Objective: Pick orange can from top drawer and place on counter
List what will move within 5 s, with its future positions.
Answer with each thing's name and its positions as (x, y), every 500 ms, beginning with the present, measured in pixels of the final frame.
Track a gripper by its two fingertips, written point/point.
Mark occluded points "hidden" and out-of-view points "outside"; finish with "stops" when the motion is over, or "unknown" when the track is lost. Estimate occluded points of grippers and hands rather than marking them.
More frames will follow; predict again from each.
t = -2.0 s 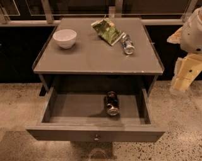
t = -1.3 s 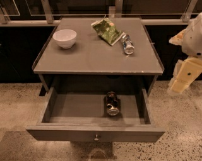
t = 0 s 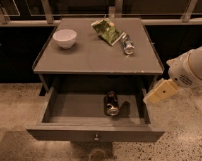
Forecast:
robot gripper: (145, 101)/(167, 62) (132, 107)/(161, 79) (124, 106)/(153, 86) (118, 109)/(147, 90) (113, 111)/(142, 94) (109, 113)/(139, 97) (110, 113)/(140, 98) (105, 111)/(134, 98) (102, 110)/(130, 98) (99, 110)/(127, 99) (98, 111)/(125, 100)

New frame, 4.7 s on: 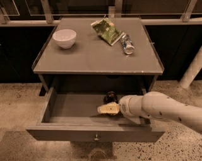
orange can: (112, 104) (112, 104) (113, 103) (113, 102) (113, 102) (113, 102) (113, 102) (115, 100) (120, 93) (126, 86) (126, 84)
robot gripper: (98, 110)/(126, 99) (97, 111)/(125, 100) (99, 110)/(123, 101) (103, 108)/(122, 102) (107, 107)/(120, 102) (107, 107)/(119, 102) (107, 107)/(119, 103) (109, 105)/(121, 100) (116, 97)/(127, 92) (122, 90)/(132, 84) (123, 88)/(133, 81)

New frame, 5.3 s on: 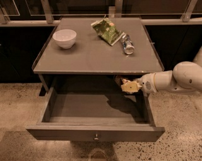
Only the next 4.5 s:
orange can: (125, 84) (124, 90) (125, 93) (124, 81) (121, 65) (118, 54) (117, 50) (116, 50) (116, 55) (117, 61)
robot gripper: (122, 88)/(131, 81) (121, 95)/(132, 88) (122, 99)/(133, 92) (121, 88)/(133, 79) (118, 72)/(129, 64) (115, 61)/(126, 52) (114, 55)/(125, 47) (113, 56)/(124, 47) (110, 58)/(128, 46) (108, 60)/(131, 44)

